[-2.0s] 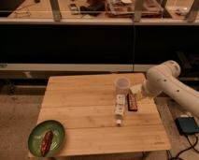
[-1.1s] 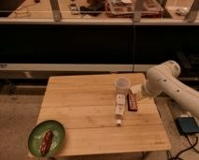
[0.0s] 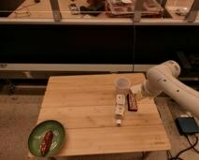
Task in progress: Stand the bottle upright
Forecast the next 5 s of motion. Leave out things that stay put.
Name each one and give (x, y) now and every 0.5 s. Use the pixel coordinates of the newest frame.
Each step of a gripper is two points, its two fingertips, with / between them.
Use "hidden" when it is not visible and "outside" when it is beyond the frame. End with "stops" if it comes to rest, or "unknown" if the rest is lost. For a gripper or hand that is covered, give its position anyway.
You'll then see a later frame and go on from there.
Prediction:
robot's right gripper: (150, 97)/(136, 100) (150, 97)/(136, 100) (149, 98)/(135, 100) (144, 104)/(130, 104) (139, 112)/(125, 112) (131, 117)/(117, 116) (131, 117)/(117, 116) (125, 120)/(111, 118) (122, 118)/(108, 116) (123, 119)/(109, 117) (123, 119)/(110, 118)

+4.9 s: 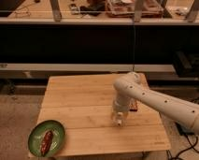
robot's right gripper: (123, 118)/(110, 118) (122, 120)/(109, 120) (124, 122)/(111, 122) (123, 125)/(110, 125) (123, 125)/(109, 125) (124, 125)/(111, 125) (123, 125)/(111, 123) (123, 125)/(111, 124) (121, 125)/(113, 124) (120, 124)/(114, 124) (123, 121)/(116, 121)

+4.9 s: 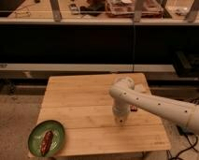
clear plastic bottle with white label: (120, 109) (120, 110) (120, 111) (121, 113) (122, 117) (125, 122) (128, 125) (129, 126) (123, 126) (118, 127) (118, 129)
robot's right gripper: (123, 122)/(116, 122) (127, 120)/(119, 122) (127, 118)/(120, 121) (129, 117)/(123, 121) (134, 120)/(128, 125) (137, 124)/(131, 129) (140, 128)/(135, 133) (141, 128)/(135, 133) (136, 129)/(130, 134) (129, 131)/(122, 134) (129, 132)/(121, 135)

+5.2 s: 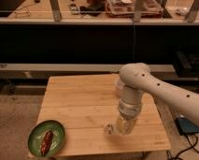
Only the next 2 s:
clear plastic bottle with white label: (118, 129) (118, 129) (133, 119) (135, 121) (133, 125)
robot's right gripper: (129, 132)/(121, 135) (130, 132)/(122, 135) (143, 125)/(137, 129) (143, 127)/(137, 132) (143, 128)/(137, 134)

